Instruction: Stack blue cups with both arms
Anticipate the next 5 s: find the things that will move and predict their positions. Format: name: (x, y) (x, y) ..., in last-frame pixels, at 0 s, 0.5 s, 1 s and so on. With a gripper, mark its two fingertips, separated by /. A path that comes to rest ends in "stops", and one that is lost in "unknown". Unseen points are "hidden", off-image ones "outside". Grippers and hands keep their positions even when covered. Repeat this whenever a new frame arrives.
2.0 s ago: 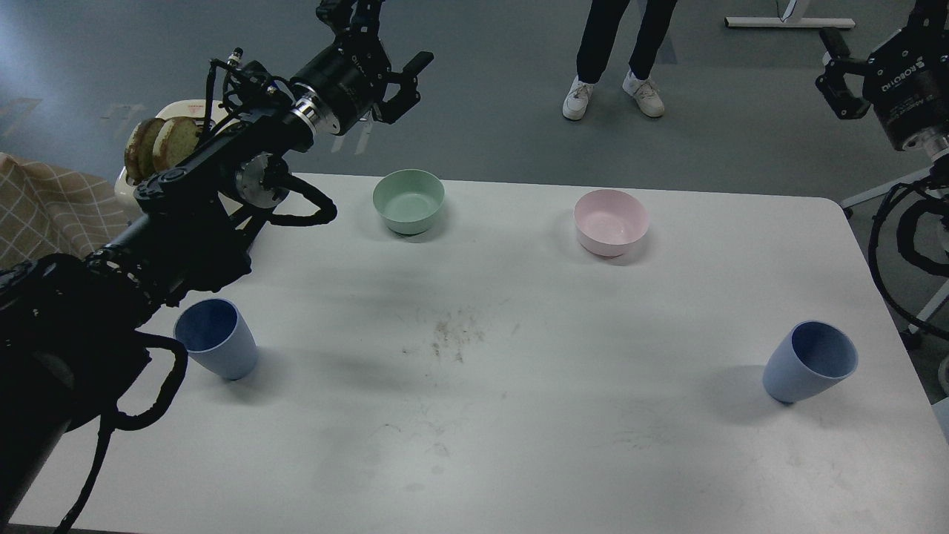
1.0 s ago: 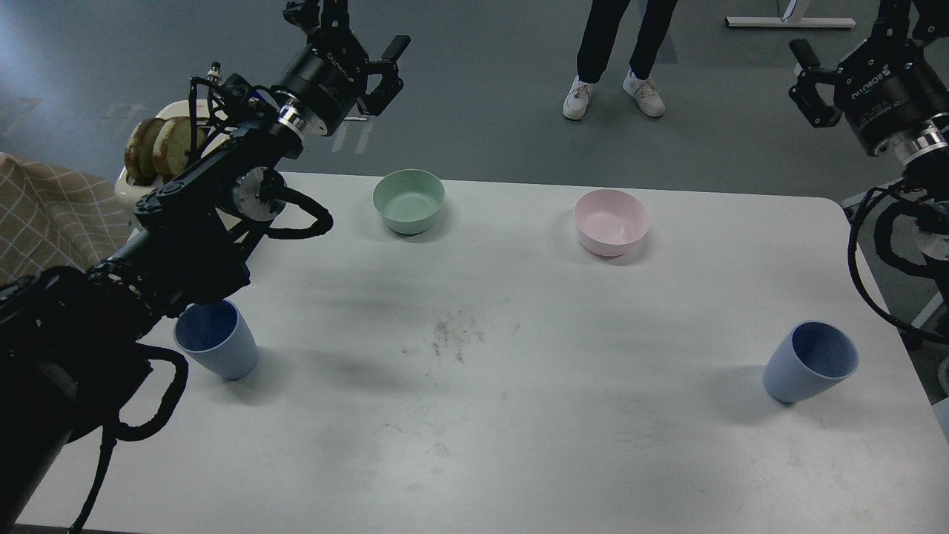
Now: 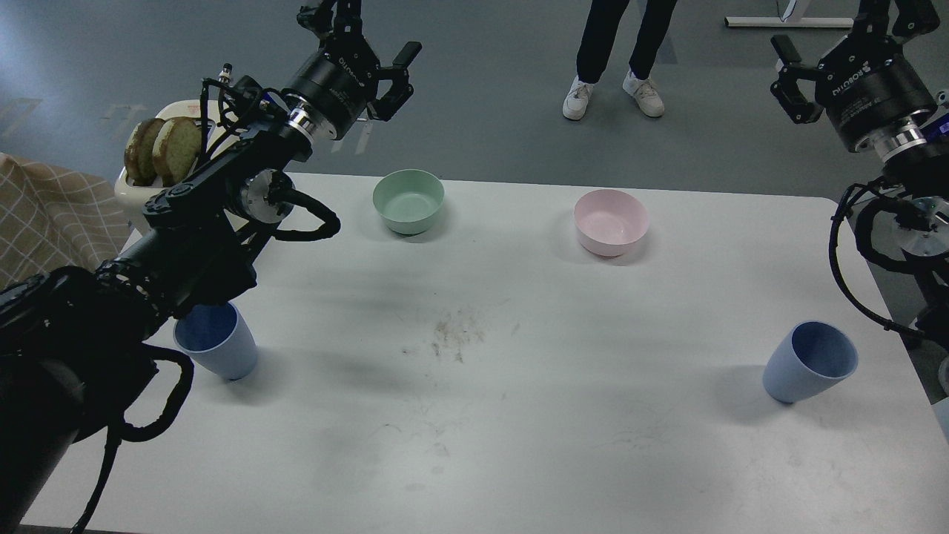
blue cup: (216, 340) (216, 340) (216, 340) (216, 340) (216, 340) (216, 340) (216, 340) (216, 340) (228, 332) (349, 274) (497, 303)
robot's left gripper: outside/(414, 42) outside/(417, 37) (389, 26)/(368, 62) (281, 140)/(243, 137) (224, 269)/(179, 246) (218, 298)/(173, 275) (222, 318)/(180, 299) (205, 318)/(205, 318) (208, 316)/(208, 316) (333, 250)/(333, 250) (481, 267)/(481, 267)
robot's right gripper: outside/(782, 30) outside/(783, 17) outside/(787, 18) outside/(788, 16) outside/(783, 18) outside/(779, 19) outside/(779, 20) outside/(779, 19) outside/(779, 22) outside outside

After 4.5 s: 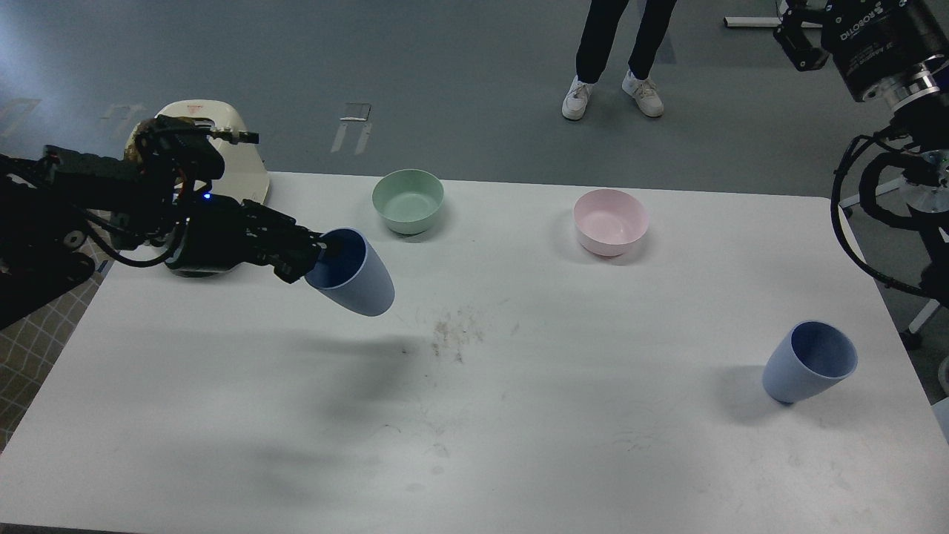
blue cup: (351, 273) (499, 304) (514, 323) (517, 338) (519, 351) stops
robot's left gripper: (336, 250)/(336, 250) (482, 268)/(482, 268) (523, 303)/(523, 303) (518, 321)/(518, 321) (519, 332)/(516, 322) (531, 339)/(515, 291) (563, 249)/(535, 198) (514, 20)/(472, 42) outside/(433, 18) outside/(439, 24) outside/(459, 35)
robot's right gripper: outside outside outside outside outside outside outside outside (907, 98)/outside (845, 263)/(902, 254) (837, 334)/(893, 313)

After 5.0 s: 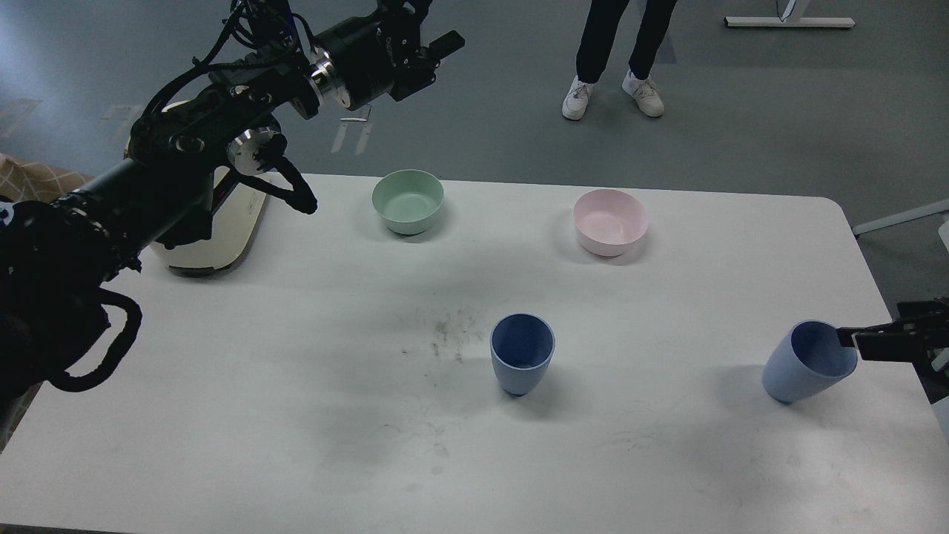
blue cup: (808, 362) (808, 362) (808, 362) (806, 354) (774, 307) (683, 244) (610, 275) (545, 305) (545, 316) (543, 328) (536, 326)
robot's left gripper: outside/(459, 35) outside/(458, 35) outside/(458, 37) outside/(454, 38) outside/(452, 37) outside/(453, 40) outside/(451, 41) outside/(449, 40) outside/(447, 39) outside/(439, 36) outside/(437, 39)
robot's right gripper: (838, 334)/(894, 312) (808, 352)/(859, 329) (809, 354)/(842, 338) (822, 348)/(822, 348) (811, 302)/(811, 302) (682, 203)/(682, 203) (575, 248)/(575, 248) (549, 277)/(549, 277) (551, 288)/(551, 288) (547, 302)/(547, 302) (542, 310)/(550, 288)

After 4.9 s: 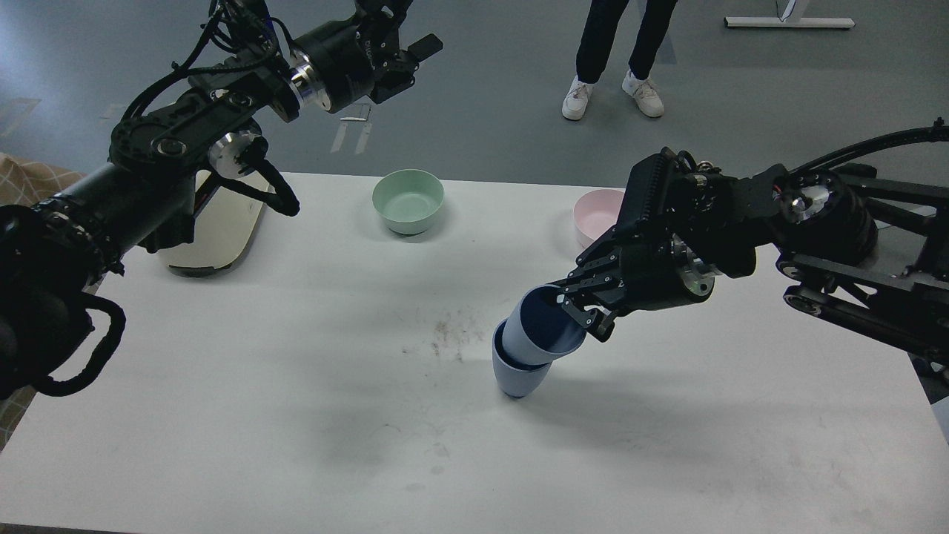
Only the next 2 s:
blue cup: (543, 325) (515, 329) (526, 340) (523, 341) (528, 333)
robot's left gripper: outside/(437, 38) outside/(437, 39) outside/(431, 36) outside/(427, 34) outside/(407, 52)
robot's right gripper: (543, 307)/(547, 295) (539, 312)/(550, 281) (531, 236)/(550, 199) (624, 38)/(674, 20) outside/(704, 52)

